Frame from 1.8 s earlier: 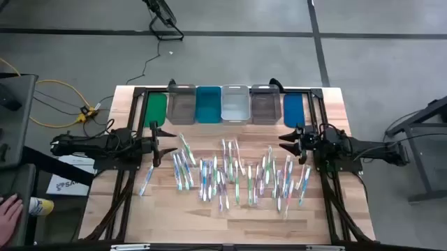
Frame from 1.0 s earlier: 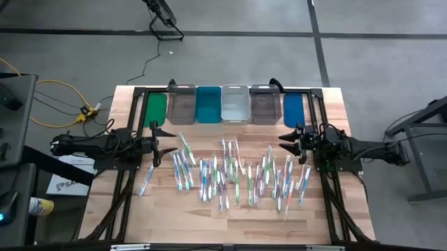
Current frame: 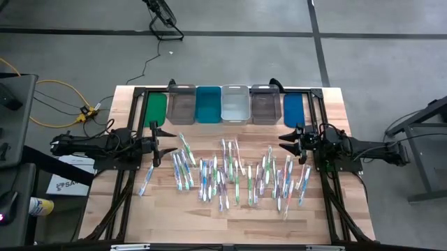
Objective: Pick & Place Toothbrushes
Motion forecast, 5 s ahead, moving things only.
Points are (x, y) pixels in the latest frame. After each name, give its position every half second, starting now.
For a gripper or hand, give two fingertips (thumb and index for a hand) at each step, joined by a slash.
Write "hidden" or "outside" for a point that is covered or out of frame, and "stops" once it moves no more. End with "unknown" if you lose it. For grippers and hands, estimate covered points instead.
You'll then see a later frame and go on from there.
robot's left gripper: (178, 139)/(178, 150) (178, 139)/(178, 150) (178, 139)/(178, 150) (177, 138)/(177, 150) (182, 139)/(180, 151) (187, 146)/(183, 157) (161, 156)/(165, 164) (148, 153)/(154, 160) (147, 155)/(154, 163) (152, 159)/(159, 166) (150, 160)/(157, 167)

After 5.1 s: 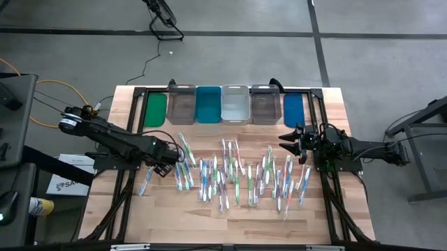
wrapped blue toothbrush: (147, 178) (149, 180) (148, 179) (161, 173) (175, 150) hidden hidden hidden hidden (180, 105) hidden
hand on the left: outside outside outside outside outside outside outside (151, 250)/(158, 245) (150, 248)/(158, 239) (149, 245)/(158, 234) (153, 250)/(160, 246)
robot's left gripper: (149, 161)/(157, 168) (153, 168)/(156, 171) (157, 171)/(158, 172) (170, 166)/(170, 166) (184, 131)/(185, 132) (188, 98)/(187, 99) (187, 105)/(186, 105) (189, 109)/(188, 110) (185, 105)/(185, 105) (188, 104)/(183, 107) (191, 107)/(186, 111)

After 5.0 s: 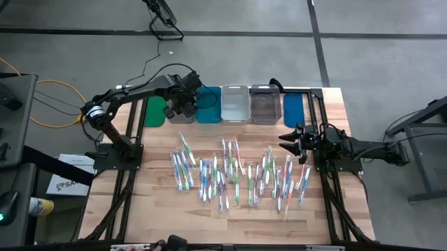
wrapped blue toothbrush: (177, 172) (177, 172) (177, 172) (177, 172) (177, 172) (177, 172) (177, 172) (177, 172) (175, 172) (176, 171) (181, 157)
robot's left gripper: (191, 107)/(186, 111) (181, 123)/(177, 128) (180, 143)/(175, 147) (181, 152)/(174, 155) (182, 155)/(176, 158) (172, 167)/(166, 169) (178, 168)/(171, 170) (180, 168)/(174, 170) (175, 168)/(171, 170) (173, 168)/(172, 169) (183, 159)/(183, 159)

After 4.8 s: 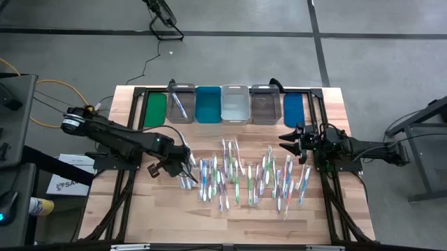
wrapped blue toothbrush: (178, 171) (184, 137) (191, 102) (186, 102) (181, 102) (181, 102) (180, 104) hidden (180, 104) stops
hand on the left: outside outside outside outside (142, 237)/(150, 227) (143, 237)/(152, 225) (139, 248)/(146, 237) outside outside outside outside
robot's left gripper: (176, 167)/(175, 167) (193, 137)/(193, 137) (187, 98)/(186, 98) (180, 94)/(180, 95) (181, 99)/(181, 100) (183, 99)/(179, 102) (182, 99)/(176, 104) (183, 130)/(176, 135) (184, 155)/(176, 158) (183, 160)/(175, 163) (180, 161)/(178, 162)

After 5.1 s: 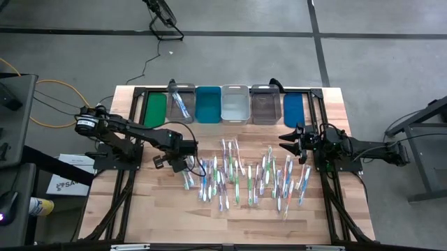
wrapped green toothbrush: (183, 171) (188, 155) (197, 135) (209, 111) (211, 103) (210, 100) (210, 101) (210, 101) stops
hand on the left: outside outside outside (172, 245)/(180, 237) (173, 239)/(181, 230) (174, 231)/(183, 222) (175, 230)/(184, 220) (175, 230)/(184, 218) (176, 231)/(185, 219) (176, 235)/(185, 223) (177, 238)/(185, 226)
robot's left gripper: (179, 162)/(178, 162) (180, 159)/(179, 159) (204, 126)/(203, 126) (205, 99)/(205, 99) (204, 90)/(204, 90) (206, 90)/(205, 91) (206, 93)/(205, 93) (206, 92)/(204, 94) (206, 90)/(203, 91) (207, 91)/(205, 93) (209, 92)/(207, 94)

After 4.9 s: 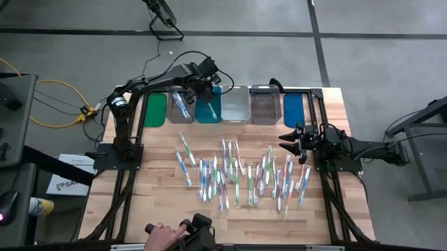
wrapped green toothbrush: (187, 149) (187, 149) (187, 149) (187, 149) (187, 149) (187, 149) (190, 146) (199, 132) (205, 120) (207, 109) (208, 100)
robot's left gripper: (209, 92)/(207, 93) (203, 107)/(198, 110) (197, 126)/(190, 130) (196, 141)/(189, 144) (196, 148)/(188, 151) (194, 149)/(187, 152) (192, 150)/(189, 151) (193, 143)/(193, 143) (212, 113)/(212, 114) (212, 98)/(212, 99) (208, 99)/(207, 99)

